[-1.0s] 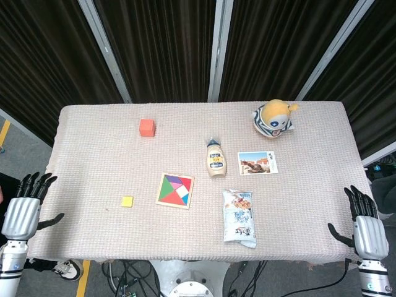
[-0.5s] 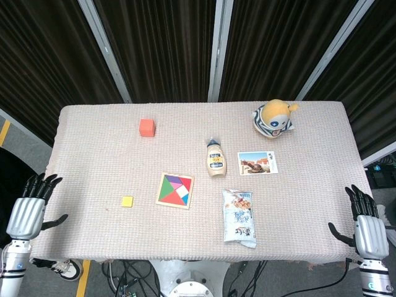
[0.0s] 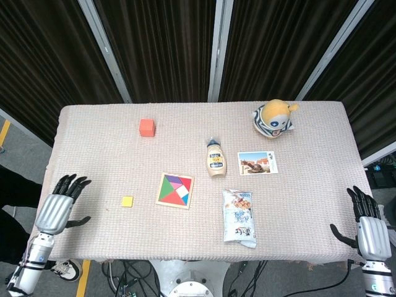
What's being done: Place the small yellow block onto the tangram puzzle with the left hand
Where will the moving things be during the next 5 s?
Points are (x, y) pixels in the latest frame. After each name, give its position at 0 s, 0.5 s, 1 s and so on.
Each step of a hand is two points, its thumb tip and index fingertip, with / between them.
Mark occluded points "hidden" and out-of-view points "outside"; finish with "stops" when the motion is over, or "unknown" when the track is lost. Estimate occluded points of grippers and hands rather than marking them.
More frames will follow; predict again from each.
small yellow block: (127, 202) (127, 202) (127, 202) (127, 202) (127, 202) (126, 201) (128, 201) (147, 191) (166, 186) (175, 190) (179, 191)
left robot hand: (90, 217)/(92, 181) (116, 219)/(123, 184) (123, 217)/(129, 186) (130, 211)/(134, 191) (129, 209)/(132, 194) (127, 207)/(130, 195) (129, 206)/(131, 196) (146, 197)/(150, 186) (165, 191)/(171, 181) (171, 195)/(181, 186) (174, 195)/(185, 187)
right robot hand: (331, 225)/(347, 189) (330, 219)/(347, 183) (332, 217)/(349, 180) (332, 217)/(350, 180) (334, 217)/(352, 181) (334, 217)/(351, 181) (334, 216)/(351, 181) (333, 215)/(351, 180) (329, 215)/(345, 180) stops

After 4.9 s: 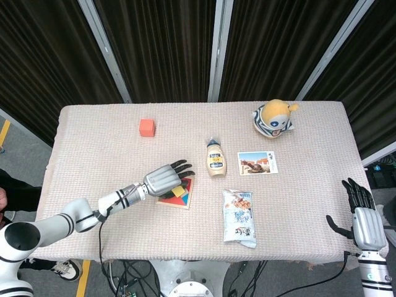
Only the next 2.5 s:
left robot hand: (173, 195)/(184, 187) (175, 194)/(187, 187) (176, 194)/(189, 188) (175, 195)/(189, 186) (175, 196)/(190, 187) (172, 192)/(194, 178)

